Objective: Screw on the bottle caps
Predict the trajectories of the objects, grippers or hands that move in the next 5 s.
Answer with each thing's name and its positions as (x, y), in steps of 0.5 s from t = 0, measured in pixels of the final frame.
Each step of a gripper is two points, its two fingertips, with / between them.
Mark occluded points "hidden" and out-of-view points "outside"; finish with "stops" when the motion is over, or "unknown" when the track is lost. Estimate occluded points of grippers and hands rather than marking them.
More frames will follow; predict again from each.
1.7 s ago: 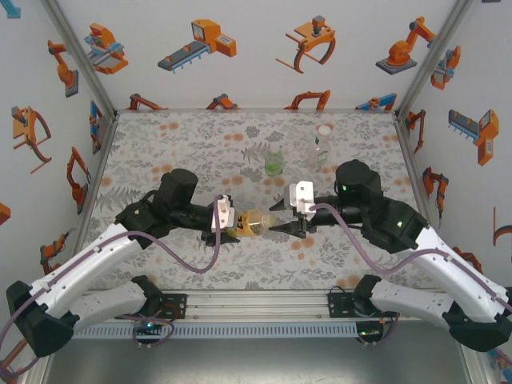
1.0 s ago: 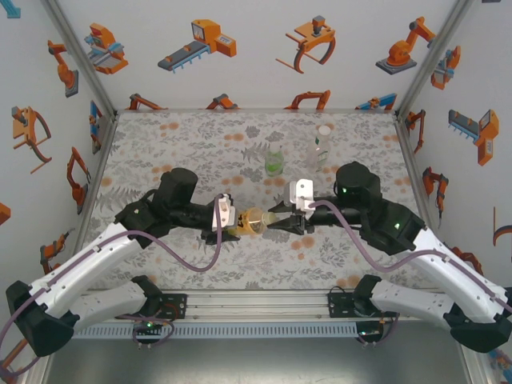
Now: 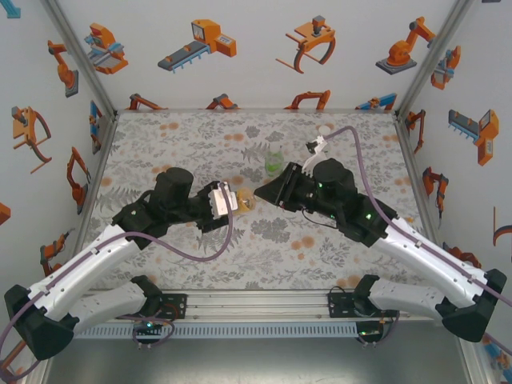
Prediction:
yellow-labelled bottle: (238, 204) (244, 212) (249, 220) (250, 223) (249, 223) (246, 220) (242, 213) (238, 207) (243, 212) (248, 217) (248, 222)
pale yellow bottle cap: (259, 194) (264, 205) (269, 215) (271, 219) (270, 219) (267, 215) (263, 208) (259, 201) (264, 207) (268, 212) (268, 218)
robot's left gripper: (234, 197)/(238, 216) (242, 203)/(243, 222) (246, 213)/(245, 233) (247, 218)/(245, 237) (247, 218)/(245, 237) (244, 213)/(243, 233) (237, 204)/(239, 223) (234, 202)/(237, 221) (239, 203)/(241, 222) (244, 210)/(244, 230) (246, 217)/(244, 236)
robot's right gripper: (264, 177)/(270, 180) (268, 180)/(277, 175) (266, 216)/(267, 197) (266, 228)/(263, 210) (265, 227)/(263, 213) (261, 214)/(263, 202) (262, 187)/(268, 186) (263, 183)/(269, 185) (260, 186)/(271, 183) (267, 215)/(270, 193) (266, 227)/(263, 207)

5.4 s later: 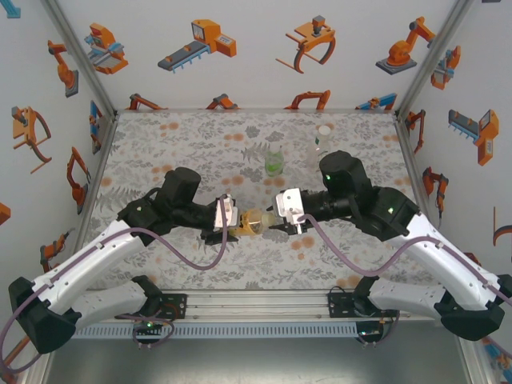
yellow-labelled bottle: (249, 222) (249, 222) (243, 218) (240, 212) (243, 209) (246, 207) (246, 212) (249, 204) (251, 195) (254, 187) (269, 168)
pale yellow bottle cap: (268, 219) (269, 219) (265, 214) (262, 206) (264, 203) (266, 200) (266, 202) (268, 191) (270, 181) (271, 170) (278, 150)
robot's left gripper: (246, 217)/(244, 237) (246, 217)/(244, 236) (241, 212)/(241, 231) (237, 205)/(239, 224) (238, 202)/(240, 221) (246, 201)/(248, 220) (258, 208)/(253, 230) (262, 215)/(254, 236) (262, 212)/(255, 233) (262, 182)/(265, 203) (271, 160)/(282, 177)
robot's right gripper: (264, 228)/(261, 211) (264, 226)/(262, 212) (259, 207)/(262, 197) (261, 182)/(268, 182) (265, 176)/(271, 177) (268, 170)/(277, 160) (266, 200)/(265, 174) (266, 210)/(262, 192) (266, 206)/(264, 189) (264, 161)/(269, 149) (281, 120)/(291, 116)

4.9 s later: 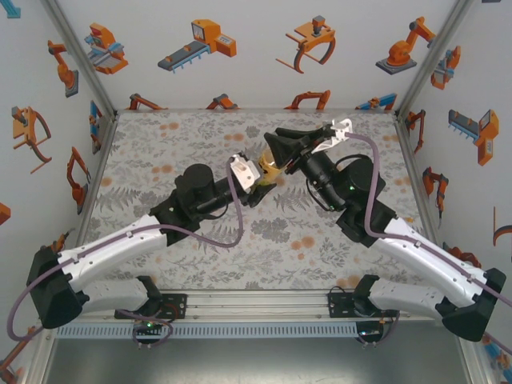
yellow-labelled bottle: (268, 168) (274, 169) (275, 172) (272, 195) (270, 210) (270, 204) (270, 181) (267, 182) (265, 193) (261, 196) (259, 197)
pale yellow bottle cap: (277, 150) (283, 151) (287, 157) (288, 182) (285, 199) (287, 191) (282, 165) (282, 168) (282, 183) (278, 187) (276, 189)
robot's left gripper: (270, 162)/(280, 180) (275, 156)/(287, 172) (275, 158)/(283, 177) (284, 195)/(280, 216) (283, 214)/(273, 234) (280, 198)/(277, 219) (275, 175)/(280, 195) (271, 175)/(276, 194) (262, 188)/(266, 207) (257, 192)/(261, 211) (255, 191)/(259, 210)
robot's right gripper: (276, 123)/(286, 119) (287, 115)/(298, 113) (300, 134)/(318, 122) (286, 187)/(295, 162) (273, 205)/(272, 188) (272, 186)/(275, 171) (273, 138)/(282, 130) (274, 143)/(289, 133) (281, 154)/(297, 149) (277, 167)/(290, 169) (274, 174)/(282, 176)

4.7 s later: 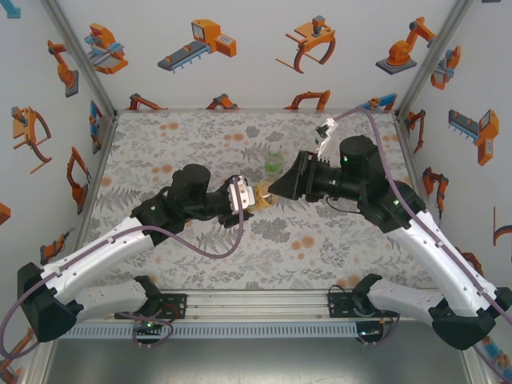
yellow-labelled bottle: (259, 197) (259, 198) (259, 199) (258, 201) (266, 190) (268, 181) (267, 178) stops
pale yellow bottle cap: (277, 189) (276, 189) (275, 190) (275, 191) (279, 175) (276, 163) (272, 158) (272, 158) (270, 159) stops
robot's left gripper: (256, 191)/(260, 210) (255, 191)/(259, 210) (254, 193)/(258, 212) (252, 188)/(258, 215) (234, 170)/(246, 201) (220, 165)/(235, 194) (221, 168)/(236, 196) (221, 168)/(236, 196) (220, 167)/(235, 196) (214, 161)/(235, 186) (185, 169)/(213, 184)
robot's right gripper: (275, 171)/(286, 173) (274, 174)/(282, 176) (275, 174)/(282, 176) (274, 175)/(281, 176) (276, 167)/(286, 168) (268, 148)/(278, 146) (263, 147)/(272, 145) (262, 148)/(272, 146) (260, 145)/(273, 142) (278, 144)/(305, 137) (317, 171)/(347, 167)

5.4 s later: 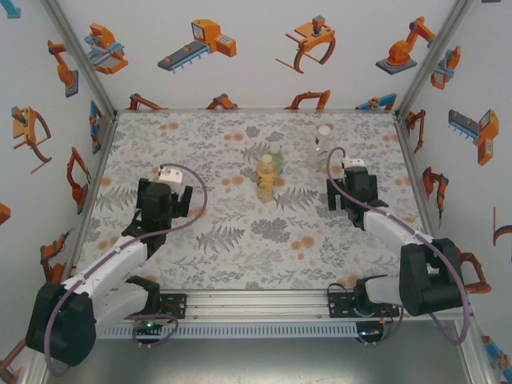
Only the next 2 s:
robot's left gripper: (153, 182)/(183, 187) (146, 185)/(175, 185) (148, 181)/(175, 180) stops
robot's right gripper: (335, 188)/(364, 186) (347, 182)/(374, 185) stops

